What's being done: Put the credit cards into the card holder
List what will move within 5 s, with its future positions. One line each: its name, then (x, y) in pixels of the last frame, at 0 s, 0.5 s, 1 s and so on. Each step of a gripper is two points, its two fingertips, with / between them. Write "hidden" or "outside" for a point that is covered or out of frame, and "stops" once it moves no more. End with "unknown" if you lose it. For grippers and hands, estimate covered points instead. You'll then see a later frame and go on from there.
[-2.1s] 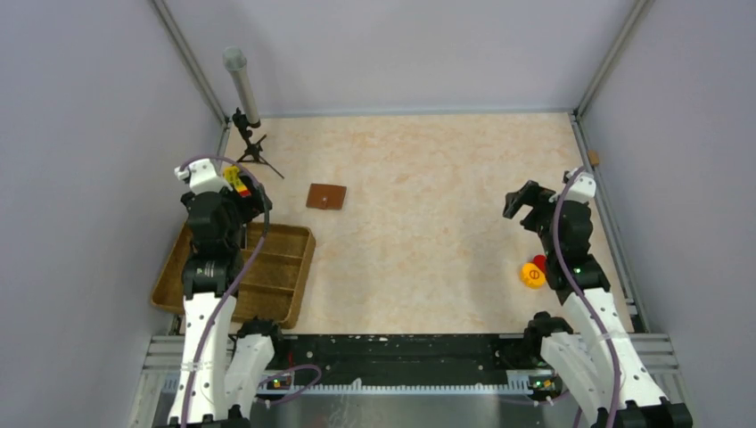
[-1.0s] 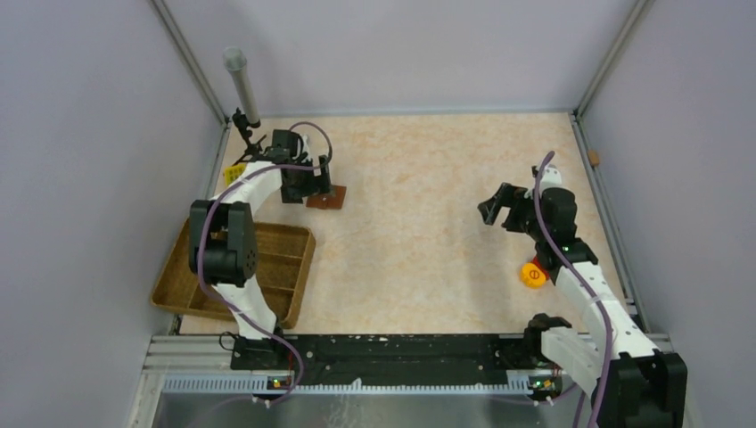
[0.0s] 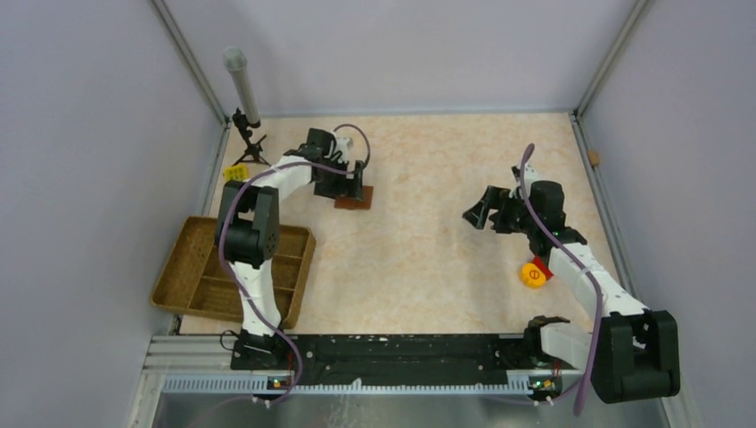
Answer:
brown leather card holder: (353, 197) (400, 200) (409, 201) (407, 201) (405, 201) (406, 204) (407, 207) (409, 209) (407, 226) (404, 241) (398, 246)
robot's left gripper: (337, 197)/(363, 199) (395, 217)/(416, 228) (371, 187)/(397, 191) (382, 197)/(399, 199) (389, 203)/(400, 203) (395, 212)/(395, 212) (382, 221)/(395, 218) (394, 210)/(403, 208) (405, 210)/(405, 210) (400, 241)/(400, 241) (398, 246)/(398, 246)
robot's right gripper: (464, 214)/(488, 216) (448, 214)/(469, 216) (423, 212)/(436, 215) (420, 205)/(431, 209) (413, 199)/(420, 203) (415, 203)/(416, 203) (417, 206)/(417, 206) (423, 194)/(423, 194) (421, 207)/(431, 201) (418, 234)/(423, 225) (409, 258)/(412, 248)

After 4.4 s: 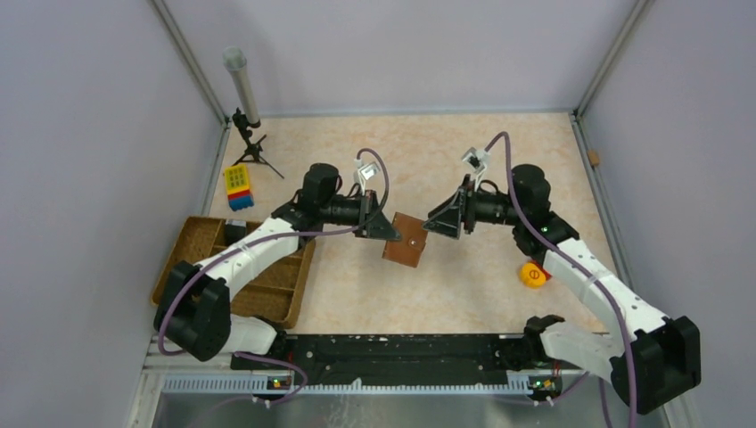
brown leather card holder: (405, 240) (399, 245) (393, 250) (387, 254) (384, 250) (384, 252) (383, 254) (384, 255) (388, 264) stops
robot's left gripper: (401, 237)/(401, 237) (398, 246)/(398, 246) (391, 247)/(391, 247) (385, 247)/(385, 247) (380, 233)/(380, 233) (380, 253)/(380, 253) (379, 251)/(379, 251) (380, 252)/(380, 252) (367, 269)/(388, 260) (374, 264)/(394, 256) (379, 265)/(393, 260)
robot's right gripper: (421, 225)/(427, 215) (410, 255)/(414, 246) (403, 264)/(403, 256) (396, 265)/(396, 262) (389, 283)/(389, 278) (387, 248)/(407, 242) (385, 257)/(397, 254) (403, 251)/(405, 251) stops

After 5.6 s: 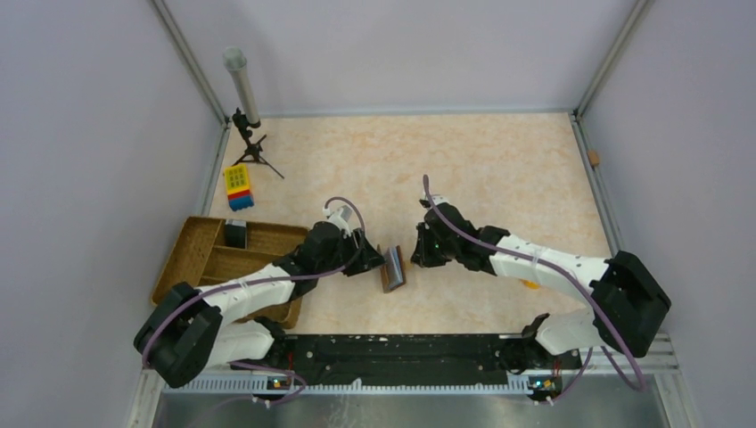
robot's left gripper: (377, 263)/(386, 260) (371, 264)/(371, 264) (363, 274)/(363, 274) (368, 268)/(368, 268) (370, 267)/(370, 267) (370, 267)/(370, 267) (370, 266)/(370, 266) (367, 267)/(367, 267) (366, 267)/(366, 267) (366, 267)/(366, 267) (362, 260)/(372, 258)
robot's right gripper: (413, 259)/(413, 259) (424, 269)/(425, 269) (423, 268)/(434, 267) (399, 248)/(412, 245) (375, 276)/(381, 274) (368, 278)/(371, 277) (380, 272)/(382, 271) (410, 263)/(413, 263) (426, 255)/(435, 254) (387, 261)/(394, 259) (392, 270)/(398, 268)

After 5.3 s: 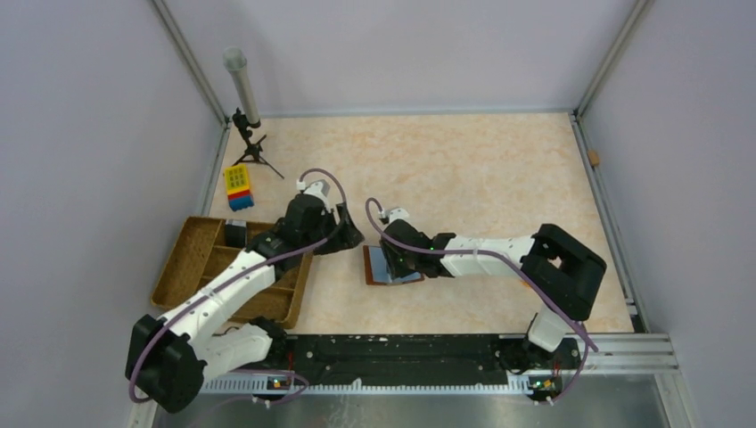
robot's left gripper: (339, 241)/(361, 236) (296, 231)/(321, 221) (281, 225)/(308, 216) (273, 225)/(302, 215) (260, 226)/(290, 214) (245, 234)/(275, 219) (237, 240)/(260, 222) (231, 231)/(251, 211) (234, 232)/(247, 218) (235, 225)/(245, 216) (237, 220)/(241, 217)
robot's right gripper: (388, 269)/(398, 266) (384, 270)/(397, 264) (382, 271)/(400, 263) (378, 265)/(396, 257) (383, 267)/(398, 261) (373, 269)/(386, 263) stops

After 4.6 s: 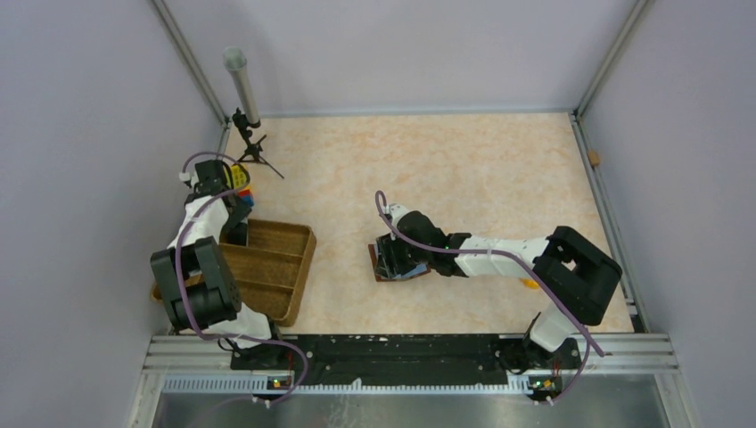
robot's left gripper: (236, 224)/(244, 216) (238, 219)/(240, 217) (237, 219)/(239, 218) (237, 225)/(240, 222) (236, 231)/(245, 223) (227, 228)/(245, 216) (228, 231)/(245, 222) (221, 234)/(240, 224) (217, 236)/(241, 224) stops

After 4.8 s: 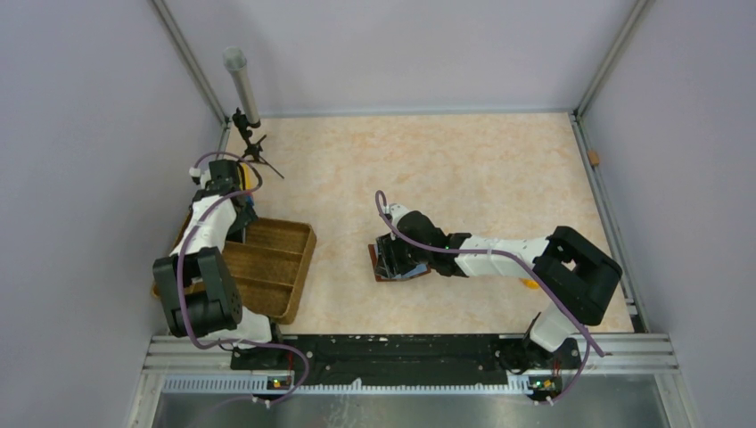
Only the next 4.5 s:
robot's left gripper: (215, 240)/(241, 227) (214, 241)/(242, 227) (223, 234)/(250, 221) (233, 233)/(252, 226) (239, 229)/(249, 226) (244, 228)/(249, 227) (251, 226)/(255, 225) (243, 224)/(256, 222) (231, 228)/(253, 225) (241, 227)/(254, 225)

